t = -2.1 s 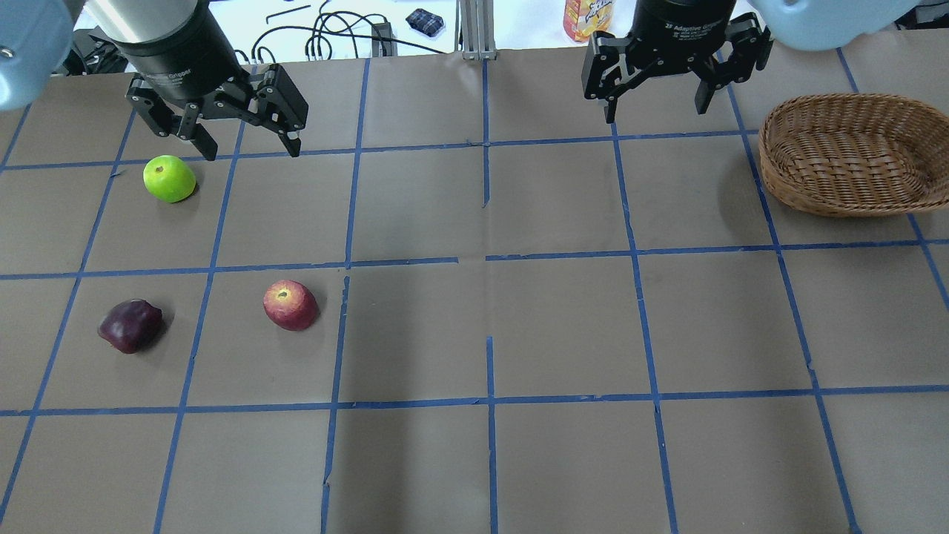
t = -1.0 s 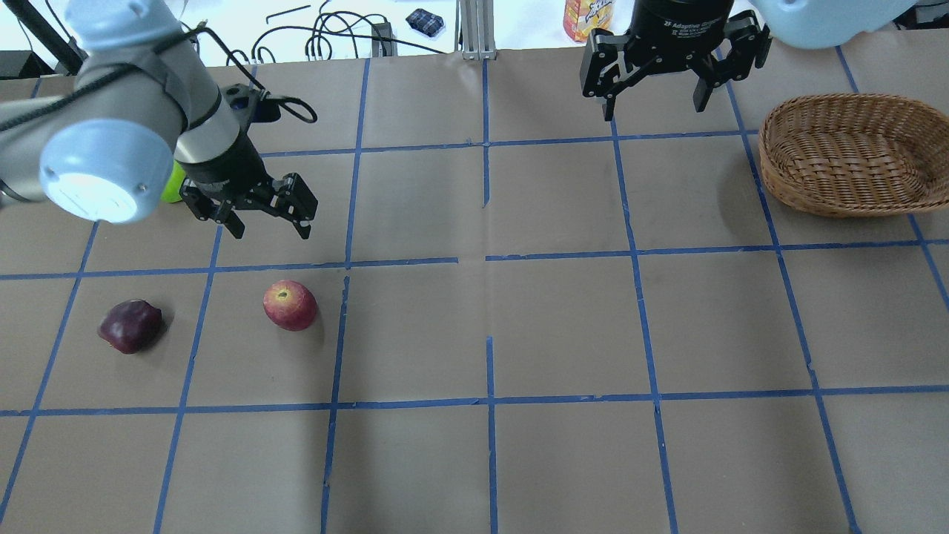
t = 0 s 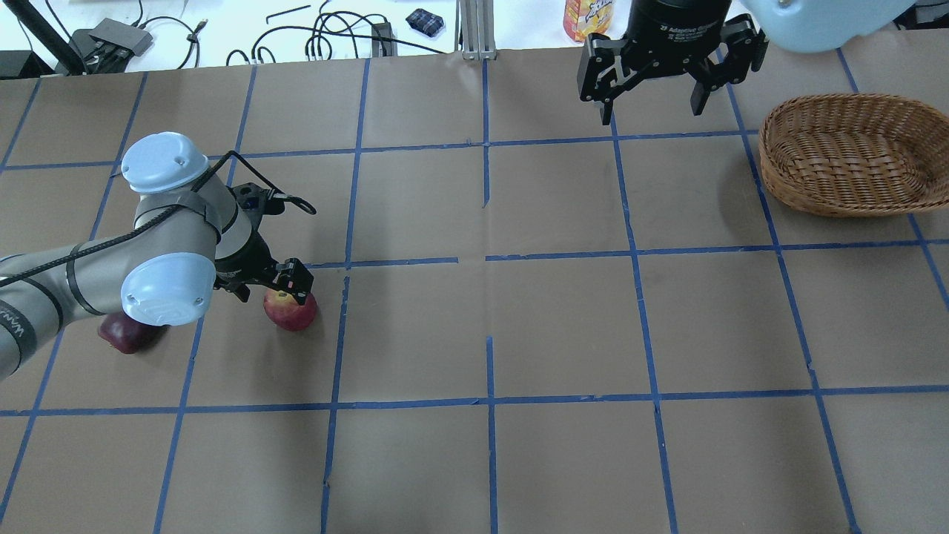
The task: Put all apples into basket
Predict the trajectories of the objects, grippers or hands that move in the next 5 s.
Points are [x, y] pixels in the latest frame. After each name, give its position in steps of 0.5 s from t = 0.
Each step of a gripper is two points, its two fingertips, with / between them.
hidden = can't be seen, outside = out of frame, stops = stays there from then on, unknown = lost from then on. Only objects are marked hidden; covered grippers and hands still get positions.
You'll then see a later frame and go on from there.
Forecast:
red apple: [291, 304] [284, 304] [281, 303] [291, 299] [339, 279] [403, 263] [496, 258] [506, 263] stops
robot's left gripper: [251, 297]/[303, 299] [255, 305]/[305, 305] [257, 306]/[308, 303] [257, 305]/[308, 302] [274, 301]/[316, 302] [393, 262]/[434, 264] [476, 265]/[517, 268] [466, 234]/[517, 231] [309, 206]/[360, 206] [139, 244]/[189, 257] [82, 305]/[125, 321]
robot's right gripper: [608, 119]/[691, 110] [609, 120]/[692, 111] [608, 120]/[691, 112] [609, 121]/[692, 112] [609, 120]/[692, 111] [609, 120]/[692, 111] [608, 121]/[692, 112] [608, 121]/[691, 112] [570, 122]/[646, 114] [485, 190]/[544, 183] [480, 249]/[533, 242]

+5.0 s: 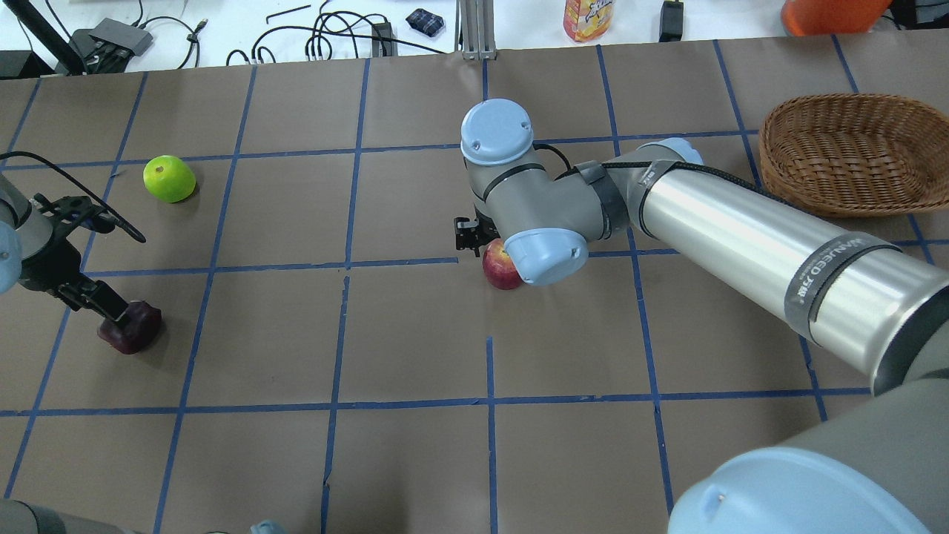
red apple: [506, 263] [513, 261] [545, 238] [713, 163] [844, 142] [864, 143] [847, 154] stops
dark purple apple: [130, 326] [130, 324] [136, 305] [245, 244] [387, 234] [456, 250] [477, 264] stops
robot's left gripper: [82, 305]/[125, 322] [111, 320]/[148, 334] [124, 295]/[157, 308] [231, 235]/[268, 243] [373, 228]/[415, 229] [444, 251]/[485, 250] [455, 263]/[502, 259] [390, 208]/[442, 204] [235, 170]/[281, 175] [169, 162]/[210, 176] [161, 149]/[199, 167]
robot's right gripper: [481, 250]/[533, 243] [487, 264]/[536, 257] [525, 233]/[569, 231] [684, 163]/[732, 162] [820, 143]/[864, 138] [844, 140]/[886, 134] [830, 137]/[880, 130] [724, 138]/[781, 134] [542, 189]/[602, 190] [462, 235]/[517, 242] [453, 264]/[502, 269]

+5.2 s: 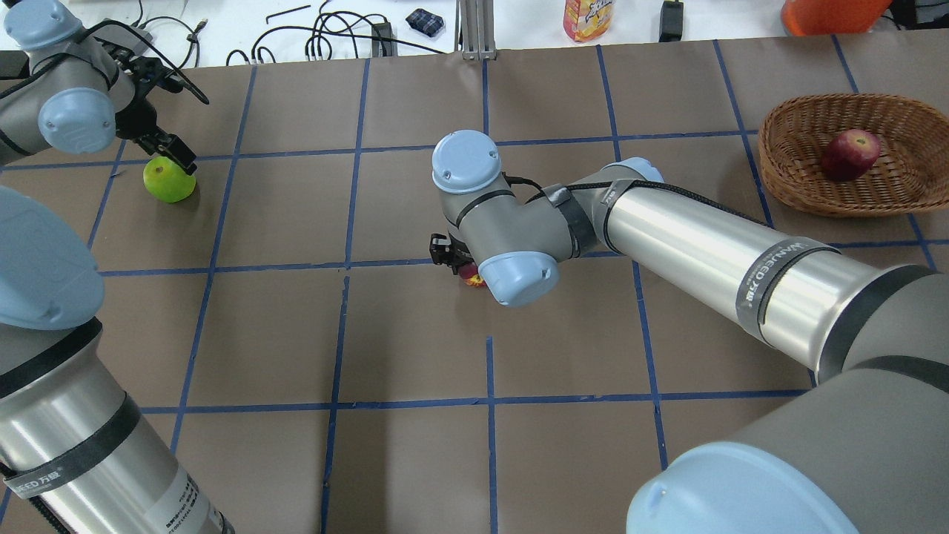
dark purple apple: [477, 260] [483, 234] [631, 164] [771, 157] [813, 161] [805, 164] stops
green apple: [169, 178] [169, 178] [178, 180] [303, 155] [426, 180] [472, 216] [480, 225] [479, 223] [478, 224] [477, 226] [509, 217]
robot's left gripper: [155, 151]/[191, 170] [146, 164]/[182, 183] [153, 171]/[183, 186] [260, 141]/[300, 147] [410, 177]/[455, 175] [455, 226]/[501, 221] [407, 194]/[458, 185] [288, 154]/[346, 150] [235, 138]/[304, 137] [226, 142]/[296, 143] [219, 139]/[289, 141]
robot's right gripper: [457, 269]/[505, 273] [467, 249]/[508, 254] [599, 176]/[644, 178] [775, 162]/[815, 158] [801, 161]/[843, 150] [793, 152]/[838, 139] [681, 161]/[736, 156] [520, 187]/[576, 196] [455, 213]/[507, 227] [455, 215]/[505, 225] [460, 219]/[504, 226]

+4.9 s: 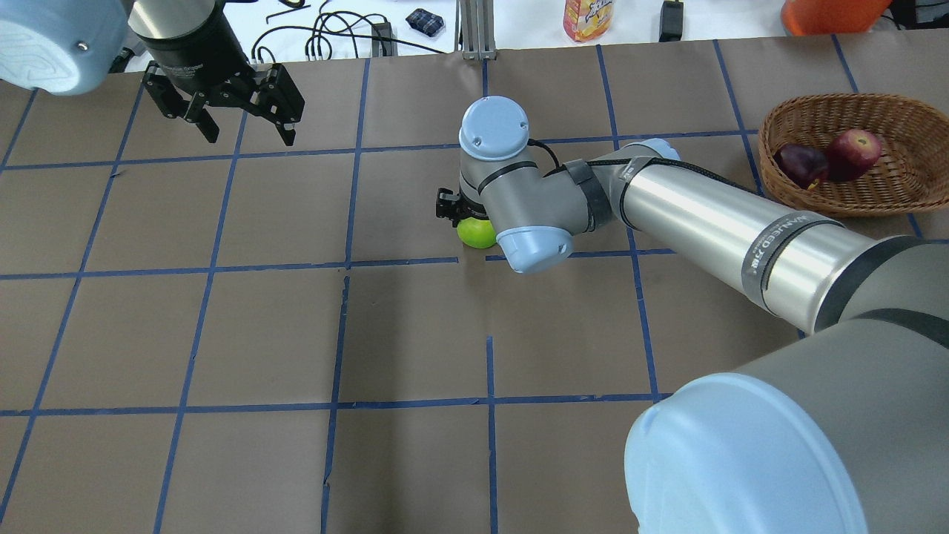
green apple: [477, 227] [603, 188] [728, 150] [865, 115] [911, 114] [918, 143] stops
robot's left gripper: [219, 138]/[289, 140] [219, 140]/[289, 143] [221, 142]/[291, 144] [220, 145]/[289, 147] [222, 146]/[291, 147] [224, 147]/[293, 148] [224, 149]/[293, 150] [225, 157]/[295, 157] [235, 165]/[307, 161] [230, 158]/[303, 154] [228, 152]/[301, 150]
robot's right gripper: [458, 222]/[504, 229] [515, 179]/[562, 185] [697, 145]/[744, 147] [847, 115]/[891, 110] [904, 114]/[944, 108] [923, 100]/outside [886, 58]/[935, 57] [704, 35]/[777, 46] [619, 114]/[694, 119] [613, 148]/[686, 151] [612, 131]/[687, 132]

